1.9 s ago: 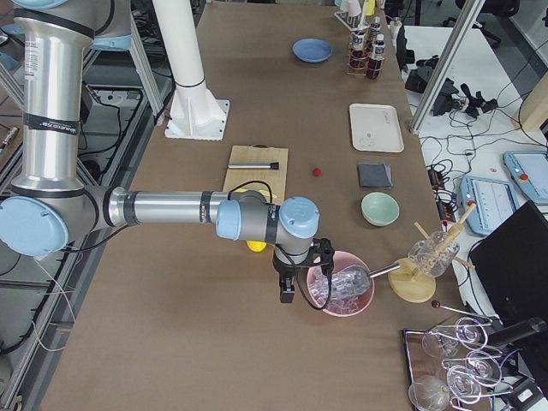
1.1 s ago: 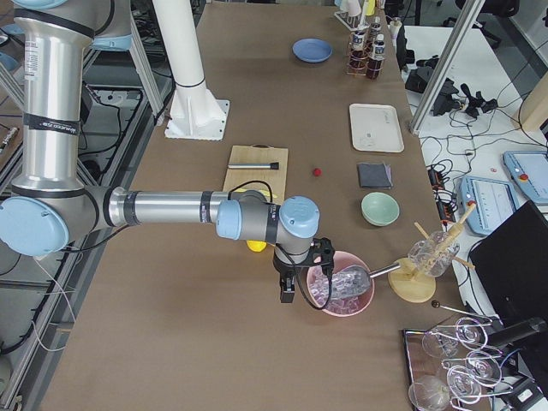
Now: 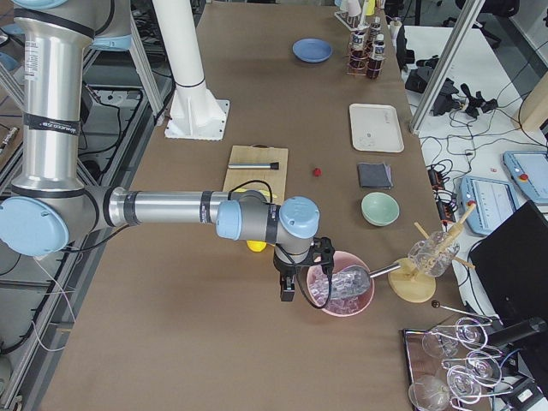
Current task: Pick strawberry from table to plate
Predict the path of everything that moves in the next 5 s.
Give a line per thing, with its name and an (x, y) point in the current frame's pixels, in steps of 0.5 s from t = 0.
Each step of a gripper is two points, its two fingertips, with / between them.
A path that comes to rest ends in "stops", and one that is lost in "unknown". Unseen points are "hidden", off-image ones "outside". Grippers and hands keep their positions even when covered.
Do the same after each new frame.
blue plate: (312, 51) (312, 51) (312, 51) (312, 51) (312, 51) (312, 51) (312, 51) (312, 51) (312, 52) (315, 63) (316, 78)
robot's left gripper: outside outside outside outside/(321, 1) (322, 16)/(319, 22) (315, 31)/(313, 37) (313, 35)/(311, 40) (312, 39)/(310, 43) (313, 42)/(313, 42) (316, 43)/(316, 43) (315, 69)/(315, 69)
robot's right gripper: (283, 265)/(284, 295) (284, 265)/(285, 294) (299, 246)/(305, 276) (312, 224)/(321, 251) (317, 205)/(323, 229) (316, 202)/(323, 226) (317, 203)/(323, 227) (317, 204)/(324, 228) (318, 204)/(324, 228) (318, 199)/(322, 222) (316, 198)/(320, 220)

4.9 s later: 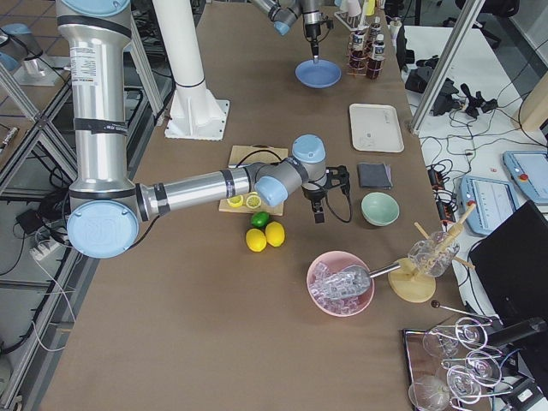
blue plate: (318, 74) (310, 96) (304, 117) stops
robot's left gripper: (315, 62)/(315, 63) (309, 92)/(309, 92) (301, 104)/(301, 104) (301, 102)/(302, 104) (311, 73)/(311, 79) (318, 46)/(317, 52) (317, 40)/(315, 46) stops
robot's right gripper: (316, 198)/(320, 220) (316, 197)/(319, 219) (316, 194)/(319, 217) (318, 183)/(322, 205) (319, 163)/(320, 182) (320, 153)/(320, 170) (321, 149)/(321, 165) (318, 153)/(318, 167) (322, 156)/(322, 171) (321, 162)/(322, 176) (317, 168)/(318, 179)

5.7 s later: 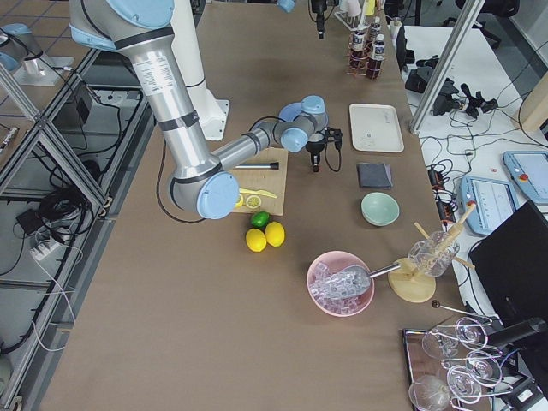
red strawberry: (315, 168) (312, 151) (309, 134) (305, 120) stops
robot's left gripper: (321, 34)/(320, 40) (328, 3)/(326, 10) outside outside stops
robot's right gripper: (316, 166)/(316, 171) (316, 153)/(316, 158) (314, 131)/(314, 137) (304, 119)/(304, 123) (300, 115)/(299, 120) (301, 117)/(300, 122) (301, 118)/(300, 122) (302, 114)/(300, 124) (310, 105)/(307, 118) (319, 115)/(319, 129) (331, 149)/(338, 165)

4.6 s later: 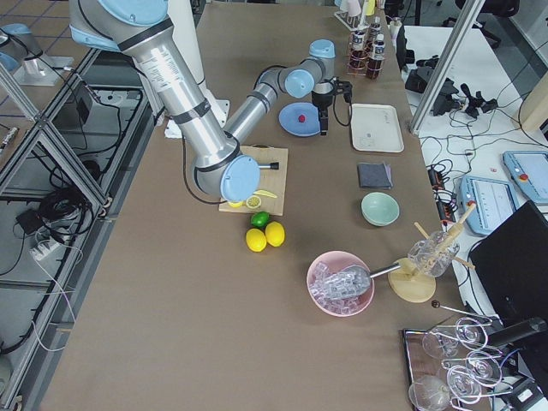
robot's right gripper: (322, 121)/(324, 136) (333, 163)/(341, 180) (320, 221)/(331, 243) (292, 262)/(298, 289) (287, 270)/(291, 298) (287, 264)/(291, 293) (287, 262)/(291, 291) (287, 263)/(290, 292) (283, 266)/(286, 295) (280, 267)/(283, 297) (279, 268)/(281, 297)

